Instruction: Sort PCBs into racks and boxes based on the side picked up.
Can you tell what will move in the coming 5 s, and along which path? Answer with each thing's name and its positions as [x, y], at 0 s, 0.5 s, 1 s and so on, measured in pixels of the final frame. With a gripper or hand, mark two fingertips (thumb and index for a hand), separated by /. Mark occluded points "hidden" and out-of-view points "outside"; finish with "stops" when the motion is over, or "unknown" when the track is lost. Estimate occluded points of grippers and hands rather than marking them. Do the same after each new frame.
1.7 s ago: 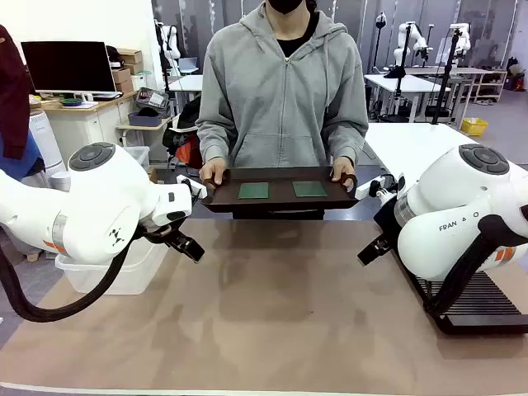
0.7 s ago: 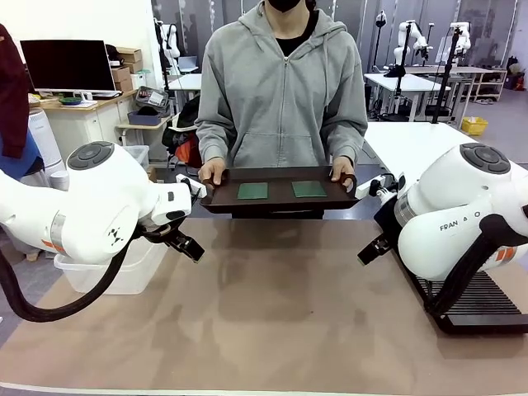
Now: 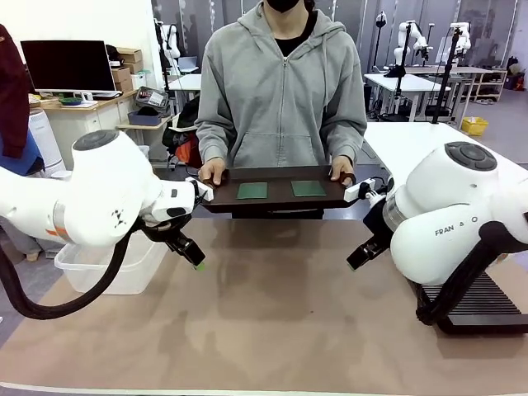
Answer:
hand on the left: [217, 183]/[206, 186] [217, 182]/[206, 185] [216, 182]/[206, 185] [215, 182]/[205, 185] [215, 182]/[205, 186] [214, 182]/[204, 185] [214, 182]/[204, 185] [214, 181]/[204, 185] [214, 182]/[204, 185] [239, 180]/[215, 187] [255, 180]/[223, 188]
robot's left gripper: [200, 267]/[178, 249] [179, 255]/[168, 234] [158, 187]/[154, 171] [155, 184]/[151, 166] [133, 154]/[141, 135] [93, 100]/[100, 83] [69, 68]/[64, 54] [72, 75]/[66, 61] [70, 69]/[64, 56] [69, 59]/[57, 50] [60, 55]/[43, 46]
robot's right gripper: [381, 250]/[354, 266] [392, 239]/[366, 256] [433, 179]/[415, 189] [445, 171]/[426, 181] [473, 132]/[457, 133] [525, 64]/[519, 53] outside outside stops

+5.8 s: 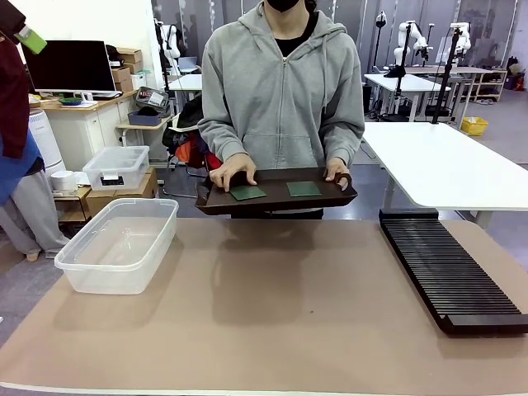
green circuit board: [248, 192] [242, 188] [239, 187] [239, 187] [238, 186] [233, 178] [222, 147] [212, 127] [204, 131] [204, 138] [204, 142]
hand on the left: [254, 183]/[227, 190] [250, 181]/[226, 183] [237, 180]/[224, 183] [231, 180]/[222, 183] [227, 179]/[221, 181] [224, 169]/[221, 174] [216, 141]/[218, 150] [207, 122]/[205, 131] [201, 124]/[200, 134] [202, 127]/[198, 139] [201, 129]/[196, 140]

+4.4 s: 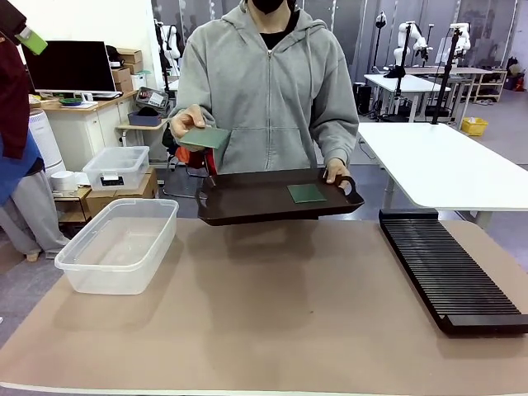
green circuit board: [204, 137] [204, 141] [206, 143] [205, 145] [205, 146] [207, 146] [208, 147] [208, 147] [207, 146] stops
robot's left gripper: [41, 50]/[20, 40] [41, 50]/[20, 40] [42, 52]/[22, 42] [73, 94]/[47, 103] [100, 86]/[80, 117] [112, 91]/[93, 121] [140, 93]/[124, 129] [166, 105]/[158, 145] [173, 115]/[167, 154] [180, 125]/[174, 163] [190, 125]/[186, 163]

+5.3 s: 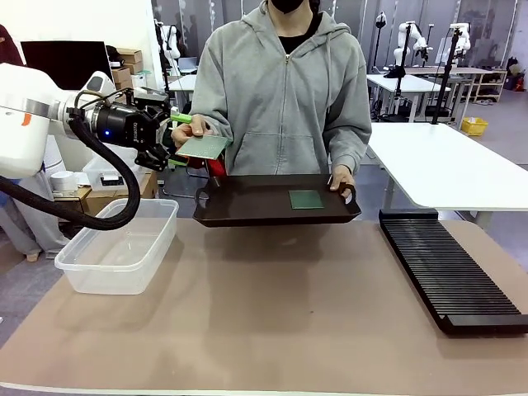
green circuit board: [306, 200] [307, 200] [306, 199] [306, 198] [305, 198] [305, 197] [304, 197] [303, 194] [301, 190] [309, 191] [311, 191]
hand on the left: [199, 134]/[193, 144] [199, 135]/[193, 145] [198, 134]/[194, 144] [196, 128]/[191, 136] [194, 127]/[189, 134] [191, 127]/[191, 133] [186, 127]/[194, 131] [192, 145]/[194, 151] [205, 176]/[193, 185] [211, 183]/[202, 190] [215, 183]/[208, 189]
hand on the right: [332, 189]/[346, 194] [332, 189]/[346, 194] [332, 189]/[345, 194] [332, 188]/[345, 193] [332, 187]/[344, 192] [331, 187]/[343, 192] [330, 186]/[343, 191] [329, 183]/[341, 188] [327, 178]/[340, 184] [334, 181]/[346, 186] [337, 181]/[349, 186]
robot's left gripper: [192, 123]/[189, 161] [198, 136]/[197, 157] [200, 136]/[200, 152] [198, 145]/[198, 146] stops

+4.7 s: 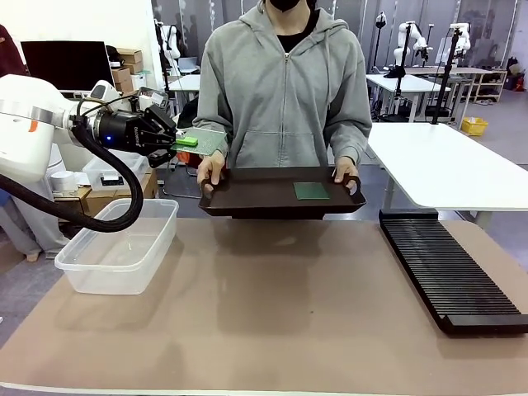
green circuit board: [199, 141] [195, 144] [165, 150] [139, 166] [134, 196] [138, 200] [137, 200] [125, 204] [128, 223] [133, 236] [139, 241]
robot's left gripper: [197, 145]/[197, 146] [193, 148]/[193, 149] [158, 155]/[158, 156] [133, 172]/[132, 172] [131, 200]/[130, 200] [135, 205]/[134, 205] [133, 204]/[133, 205] [123, 209]/[122, 209] [123, 232]/[122, 233] [132, 244]/[131, 244] [140, 248]/[139, 248]

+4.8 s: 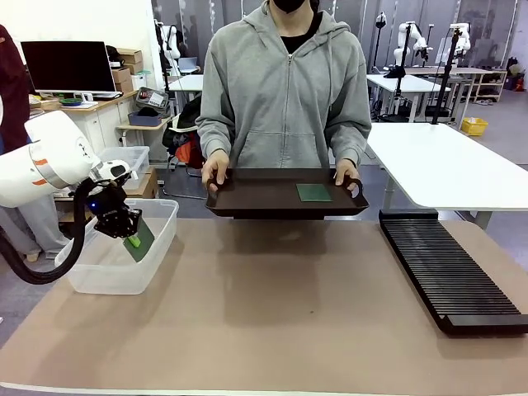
green circuit board: [139, 238] [139, 246] [139, 253] [139, 259] stops
robot's left gripper: [137, 247]/[137, 247] [140, 249]/[140, 249] [144, 246]/[135, 248] [145, 235]/[121, 239] [141, 219]/[112, 224] [141, 220]/[112, 224] [141, 220]/[112, 224] [141, 220]/[112, 224] [116, 186]/[91, 190] [83, 128]/[68, 129] [62, 82]/[50, 77]

